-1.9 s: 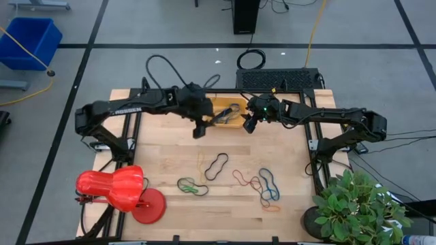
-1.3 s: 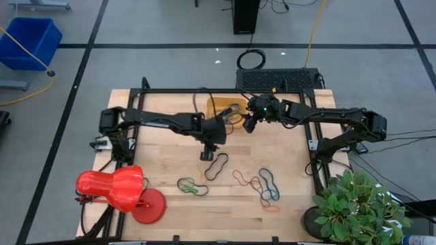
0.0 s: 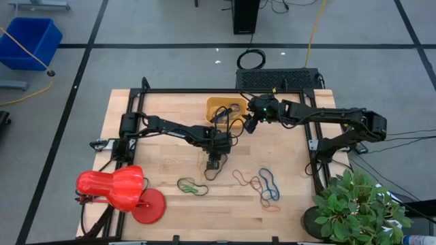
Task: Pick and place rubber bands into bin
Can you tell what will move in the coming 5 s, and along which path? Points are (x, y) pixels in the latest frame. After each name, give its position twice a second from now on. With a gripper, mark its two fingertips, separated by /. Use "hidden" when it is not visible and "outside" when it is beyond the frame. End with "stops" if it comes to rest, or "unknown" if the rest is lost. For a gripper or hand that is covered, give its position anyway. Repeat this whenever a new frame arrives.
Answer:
black rubber band: (216, 167) (216, 167) (214, 145) (215, 115) (217, 107) (218, 111) (219, 115) stops
robot's left gripper: (220, 152)/(219, 157) (220, 154)/(220, 154) (214, 141)/(214, 141) (212, 101)/(212, 102) (221, 93)/(221, 93) (225, 105)/(225, 106) (225, 110)/(226, 113) (224, 108)/(226, 115) (222, 104)/(225, 114) (217, 119)/(220, 129) (203, 150)/(203, 159)

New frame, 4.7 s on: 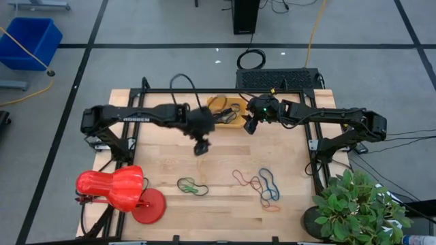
robot's left gripper: (208, 135)/(210, 145) (202, 159)/(202, 167) (201, 162)/(199, 168) (206, 164)/(202, 169) (204, 166)/(200, 170) (203, 170)/(199, 174) (200, 172)/(199, 174) (201, 172)/(201, 172) (206, 161)/(206, 161) (208, 153)/(208, 153) (208, 150)/(208, 154)

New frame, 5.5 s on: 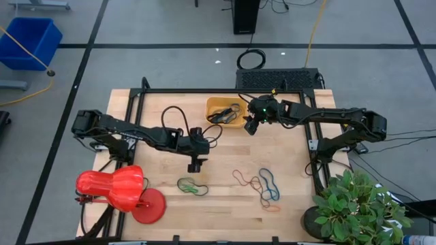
yellow rubber band: (202, 167) (202, 167) (202, 167) (202, 167) hidden hidden hidden hidden (202, 163) (213, 143) (217, 117)
robot's left gripper: (208, 146)/(208, 159) (202, 153)/(199, 166) (199, 162)/(195, 170) (202, 167)/(197, 173) (199, 171)/(196, 174) (200, 170)/(199, 171) (202, 170)/(201, 171) (201, 171)/(201, 171) (207, 164)/(206, 164) (215, 137)/(215, 137) (218, 107)/(218, 107)

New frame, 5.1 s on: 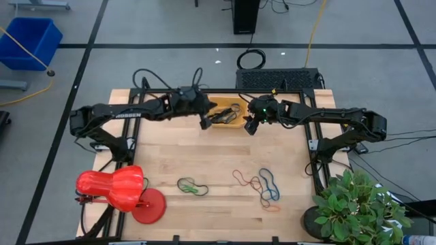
yellow rubber band: (218, 112) (222, 113) (225, 116) stops
teal blue rubber band: (269, 184) (269, 184) (269, 184) (269, 184) (269, 184) (269, 184) (269, 184) (269, 184) (269, 184) (270, 184) (258, 152)
robot's left gripper: (217, 104)/(217, 104) (220, 105)/(220, 105) (220, 112)/(220, 113) (223, 106)/(224, 107) (225, 106)/(225, 107) (225, 106)/(225, 107) (225, 107)/(225, 108) (225, 107)/(225, 108) (225, 107)/(225, 108) (225, 106)/(226, 107) (226, 101)/(226, 102)
robot's right gripper: (244, 117)/(248, 111) (244, 117)/(248, 112) (246, 120)/(251, 115) (245, 123)/(249, 117) (252, 153)/(253, 145) (263, 166)/(266, 159) (265, 170)/(268, 163) (265, 172)/(269, 166) (265, 172)/(268, 167) (266, 168)/(266, 167) (259, 143)/(259, 143)

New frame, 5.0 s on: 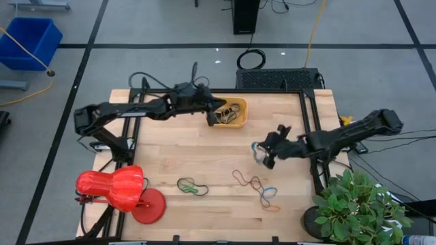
teal blue rubber band: (258, 152) (246, 120) (230, 110) (225, 111) (224, 114) (226, 113) stops
robot's left gripper: (226, 101)/(226, 102) (218, 112)/(218, 113) (214, 121)/(215, 122) (214, 123)/(214, 125) (213, 123)/(213, 124) (213, 123)/(213, 124) (213, 128)/(213, 130) (212, 143)/(211, 145) (214, 148)/(214, 149) (215, 145)/(215, 156) (209, 163)/(207, 175)
robot's right gripper: (259, 143)/(259, 143) (247, 108)/(247, 108) (230, 97)/(230, 97) (228, 107)/(228, 106) (228, 109)/(229, 108) (228, 111)/(230, 106) (232, 109)/(236, 100) (242, 124)/(245, 114) (243, 137)/(246, 127) (247, 138)/(250, 129) (248, 137)/(250, 128)

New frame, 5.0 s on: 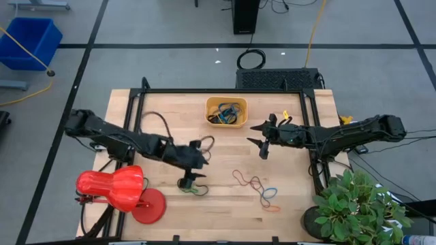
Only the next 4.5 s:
black rubber band: (193, 186) (193, 186) (193, 186) (193, 188) (197, 179) (211, 148) (220, 115) (225, 112) stops
robot's left gripper: (209, 164)/(206, 176) (205, 179)/(203, 187) (202, 183)/(201, 189) (201, 187)/(201, 187) (204, 181)/(204, 181) (218, 135)/(218, 136) (221, 104)/(221, 104) (223, 101)/(223, 102) (222, 104)/(223, 107) (222, 102)/(225, 109)

